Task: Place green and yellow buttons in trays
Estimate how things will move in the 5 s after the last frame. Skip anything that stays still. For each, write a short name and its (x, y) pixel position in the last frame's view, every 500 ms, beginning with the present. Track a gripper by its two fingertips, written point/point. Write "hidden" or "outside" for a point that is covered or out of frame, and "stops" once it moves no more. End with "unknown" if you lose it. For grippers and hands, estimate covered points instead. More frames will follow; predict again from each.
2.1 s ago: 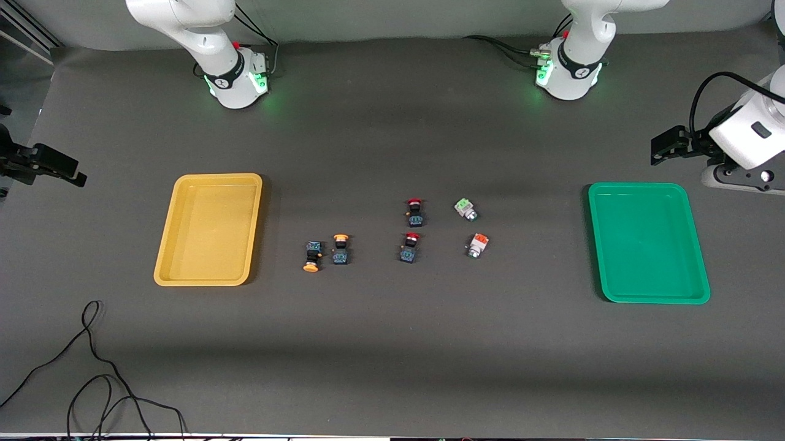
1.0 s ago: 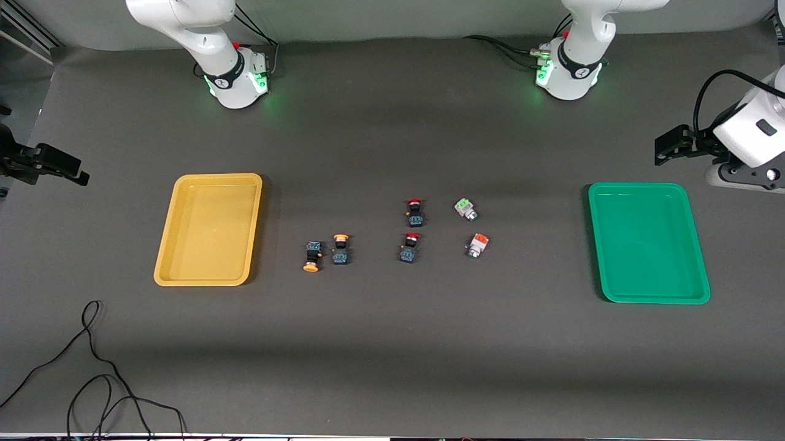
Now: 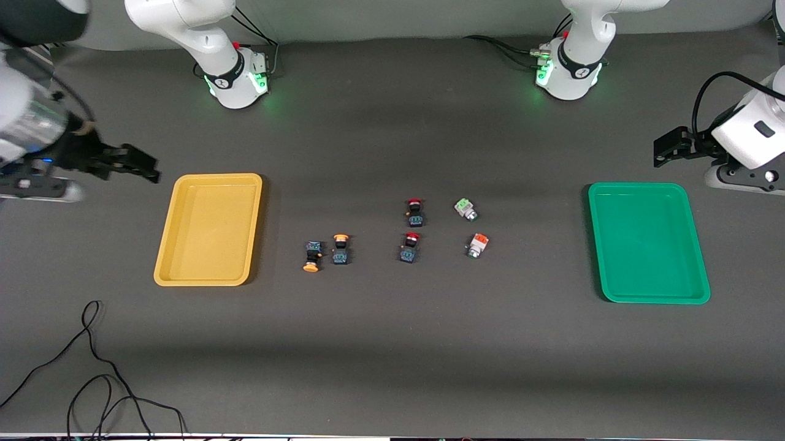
black button with yellow cap: (313, 256) (313, 256) (313, 256) (313, 256) (313, 256) (305, 258) (273, 255) (221, 245) (213, 238) (217, 239) (220, 241)
white and green button: (466, 209) (466, 209) (466, 209) (466, 209) (466, 209) hidden hidden hidden hidden (682, 214) (636, 245)
robot's left gripper: (658, 163)/(711, 168) (644, 162)/(696, 168) (544, 167)/(588, 161) (461, 161)/(498, 145) (457, 189)/(488, 174) (454, 214)/(481, 199) (457, 214)/(475, 204) (466, 216)/(478, 210) (555, 206)/(572, 201) (667, 208)/(686, 208) (621, 245)/(636, 246)
robot's right gripper: (113, 176)/(159, 179) (197, 207)/(237, 208) (258, 222)/(292, 224) (290, 237)/(321, 239) (295, 247)/(324, 250) (304, 253)/(317, 254) (270, 246)/(284, 248) (209, 237)/(224, 237) (206, 234)/(220, 233) (207, 235)/(223, 234) (228, 237)/(256, 237)

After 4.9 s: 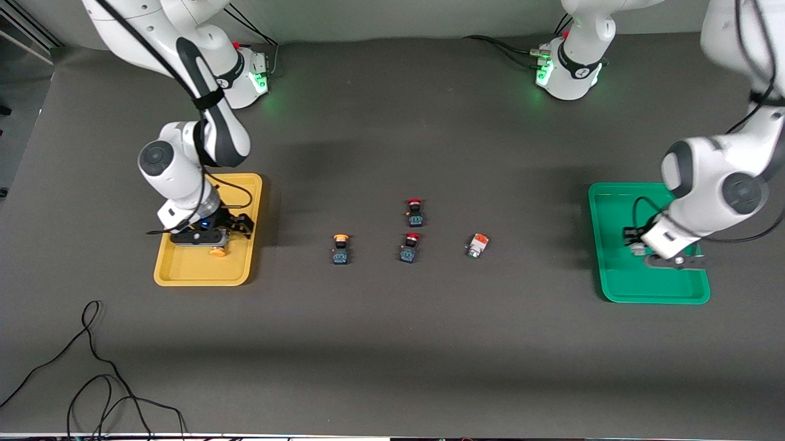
black button with yellow cap: (341, 249) (341, 249) (341, 249) (341, 249) (341, 249) (297, 247) (220, 240) (174, 236) (181, 229) (183, 228) (192, 232)
white and orange button: (477, 245) (477, 245) (477, 245) hidden hidden hidden hidden hidden (676, 227) (702, 237) (667, 241)
robot's left gripper: (627, 243)/(642, 244) (617, 248)/(647, 249) (642, 245)/(684, 248) (535, 234)/(571, 249) (474, 222)/(506, 239) (461, 234)/(490, 247) (471, 242)/(484, 246) (507, 234)/(524, 236) (641, 220)/(660, 217) (693, 233)/(711, 232) (658, 238)/(675, 238)
robot's right gripper: (221, 237)/(249, 237) (269, 238)/(300, 242) (309, 245)/(341, 249) (323, 245)/(353, 249) (333, 251)/(348, 253) (299, 244)/(314, 248) (206, 239)/(222, 241) (160, 235)/(175, 235) (174, 228)/(189, 228) (174, 229)/(190, 228) (169, 228)/(197, 226)

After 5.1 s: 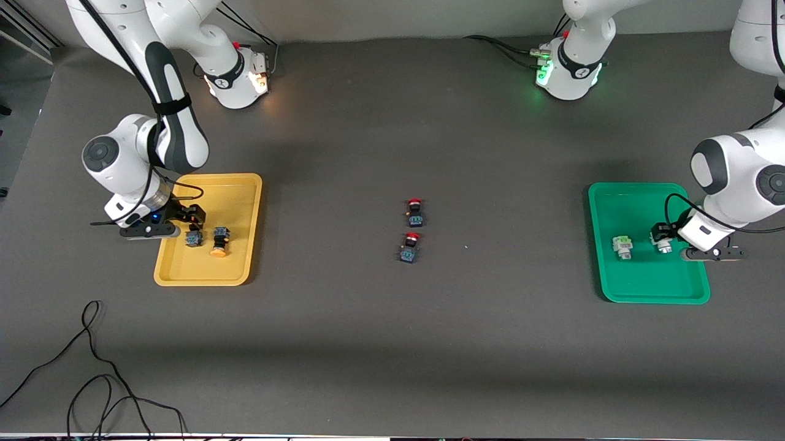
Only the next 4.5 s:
robot's left gripper: (657, 239)/(678, 238) (687, 231)/(728, 231) (717, 205)/(767, 206) (673, 184)/(724, 186) (643, 162)/(695, 165) (648, 151)/(700, 154) (649, 151)/(701, 154) (652, 155)/(705, 160) stops
robot's right gripper: (171, 228)/(199, 226) (161, 232)/(189, 229) (99, 208)/(132, 206) (29, 172)/(76, 173) (33, 173)/(81, 174) (26, 170)/(73, 173) (22, 174)/(66, 175) (24, 166)/(70, 166) (48, 161)/(94, 157) (55, 162)/(101, 159)

